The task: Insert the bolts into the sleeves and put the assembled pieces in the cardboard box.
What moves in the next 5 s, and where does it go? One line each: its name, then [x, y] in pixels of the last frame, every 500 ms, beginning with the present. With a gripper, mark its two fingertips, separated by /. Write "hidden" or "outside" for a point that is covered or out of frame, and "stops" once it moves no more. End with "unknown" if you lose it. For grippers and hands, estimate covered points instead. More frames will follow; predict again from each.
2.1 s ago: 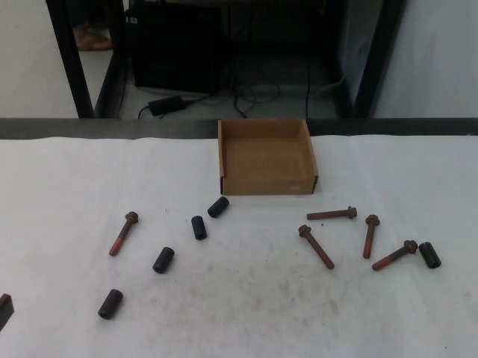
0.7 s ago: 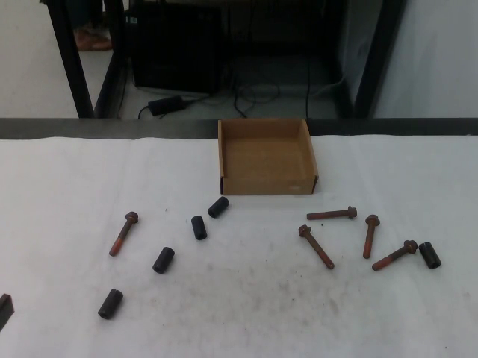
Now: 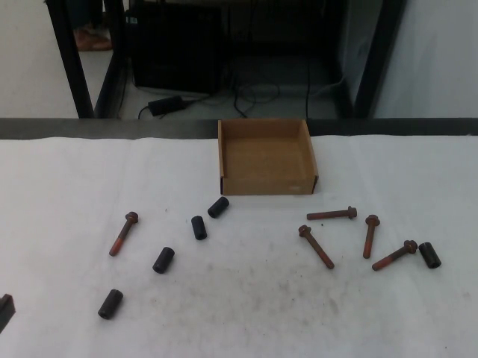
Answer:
rusty bolt: [316, 245] [316, 245] [316, 245] [316, 245] [316, 245] [316, 245] [316, 245] [316, 245] [316, 245] [314, 237] [311, 208]
robot's left gripper: outside outside outside [38, 162]/[39, 162] [97, 186]/[98, 186] [129, 264]/[130, 264] [118, 249]/[118, 249] [115, 254]/[115, 254] [115, 254]/[115, 255] [116, 250]/[117, 250] [116, 245]/[117, 245]
robot's right gripper: outside outside outside outside [470, 206]/[470, 206] [429, 261]/[429, 261] [355, 166]/[357, 162] [308, 220]/[326, 199] [299, 247]/[317, 227] [301, 247]/[314, 233] [307, 250]/[311, 244]

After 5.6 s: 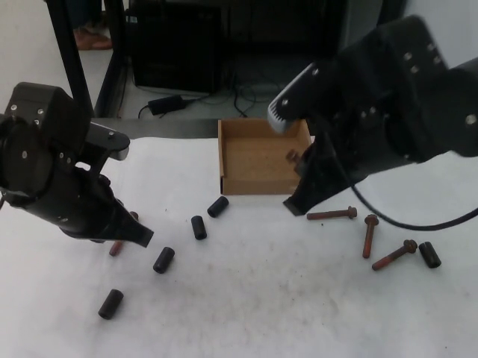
rusty bolt: [307, 174] [319, 175] [319, 175] [319, 174] [319, 160] [298, 95] [236, 16] [163, 47] [146, 62] [150, 85] [148, 97]
black sleeve: [111, 304] [111, 304] [111, 304] hidden hidden [140, 193] [169, 135] [153, 150] [146, 154] [142, 146] [149, 155]
robot's left gripper: [120, 231]/[121, 232] [89, 256]/[121, 267] [92, 304]/[120, 316] [98, 313]/[125, 325] [112, 295]/[125, 302] [127, 163]/[144, 166] [160, 149]/[178, 159] [146, 183]/[164, 194] [138, 166]/[156, 177] [132, 153]/[151, 162] [149, 174]/[166, 184]
robot's right gripper: [306, 167]/[312, 160] [316, 173]/[322, 166] [316, 173]/[322, 166] [316, 173]/[322, 166] [318, 163]/[325, 157] [286, 74]/[294, 67] outside outside [136, 35]/[152, 28] [143, 83]/[158, 77] [141, 87]/[156, 81]

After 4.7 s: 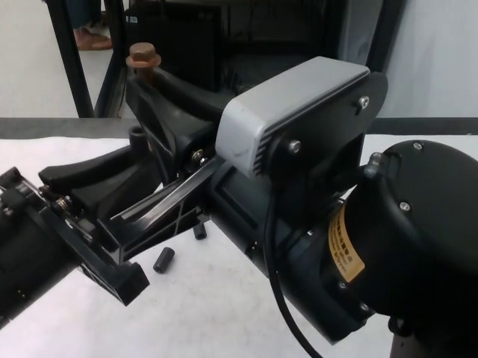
rusty bolt: [148, 100] [149, 95] [149, 95] [146, 101] [144, 107] [139, 119] [139, 125] [127, 142] [135, 145] [149, 144] [197, 112]
black sleeve: [140, 142] [155, 163] [153, 160] [152, 159] [150, 158] hidden hidden [120, 136] [132, 135] [148, 133] [197, 103]
robot's left gripper: [141, 158]/[158, 168] [152, 177]/[168, 188] [152, 176]/[168, 187] [152, 175]/[168, 188] [151, 169]/[167, 183] [147, 158]/[163, 172] [133, 154]/[148, 168] [119, 143]/[135, 155] [114, 151]/[131, 162] [124, 166]/[141, 172] [200, 110]/[215, 111]
robot's right gripper: [140, 89]/[155, 84] [141, 85]/[156, 79] [141, 85]/[156, 78] [141, 85]/[156, 78] [131, 101]/[146, 94] [127, 116]/[142, 109] [128, 119]/[144, 113] [78, 157]/[148, 119] [96, 159]/[187, 87] [188, 51]/outside [379, 30]/outside

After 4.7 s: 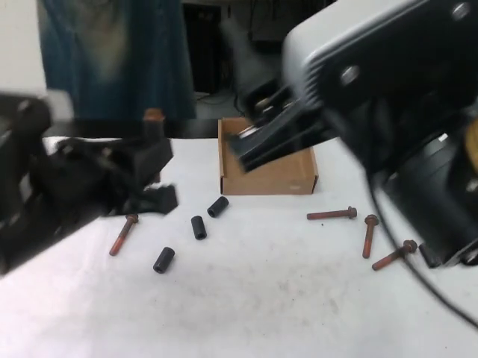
rusty bolt: [155, 143] [217, 104] [240, 120] [241, 150] [250, 160] [256, 166] stops
black sleeve: [154, 133] [217, 95] [241, 104] hidden hidden [258, 162] stops
robot's left gripper: [158, 143]/[174, 146] [221, 111]/[235, 112] [242, 120]/[254, 120] [238, 150]/[250, 150] [245, 157]/[257, 158] [243, 135]/[270, 136] [203, 85]/[232, 97] [119, 179]/[147, 192] [80, 187]/[110, 199] [98, 199]/[127, 207] [110, 224]/[138, 233]
robot's right gripper: [282, 24]/outside [401, 81]/outside [466, 86]/[468, 85] [470, 86]/[471, 85] [470, 86]/[471, 85] [470, 86]/[471, 85] [460, 99]/[461, 99] [425, 185]/[426, 185] [404, 179]/[404, 179] [400, 180]/[401, 179] [399, 176]/[399, 175]

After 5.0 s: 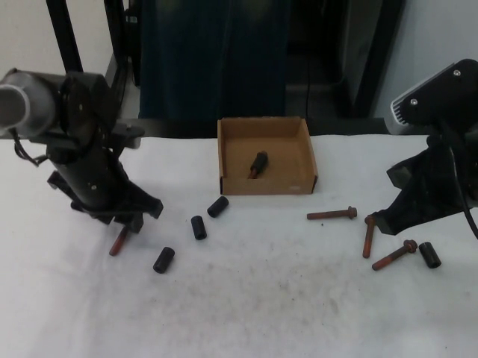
rusty bolt with red tip: [124, 233] [122, 232] [123, 229] [121, 190] [109, 181] [100, 206] [91, 225] [91, 222] [93, 219] [93, 217] [115, 143]
black sleeve: [429, 255] [429, 255] [429, 255] [429, 255] [429, 255] [429, 255] [429, 255] [429, 255] hidden hidden [348, 106]
robot's left gripper: [110, 224]/[138, 233] [115, 230]/[133, 236] [127, 230]/[133, 232] [119, 173]/[126, 176] [112, 168]/[120, 169] [99, 201]/[107, 203] [91, 218]/[99, 220] [91, 216]/[99, 218] [92, 214]/[100, 216] [92, 212]/[100, 215] [111, 153]/[119, 154]
robot's right gripper: [399, 176]/[399, 175] [398, 171]/[398, 170] [391, 160]/[392, 159] [377, 194]/[386, 185] [421, 226]/[445, 206] [430, 240]/[456, 223] [430, 269]/[455, 253] [423, 269]/[448, 253] [416, 272]/[439, 256] [421, 263]/[433, 254] [360, 133]/[376, 124]

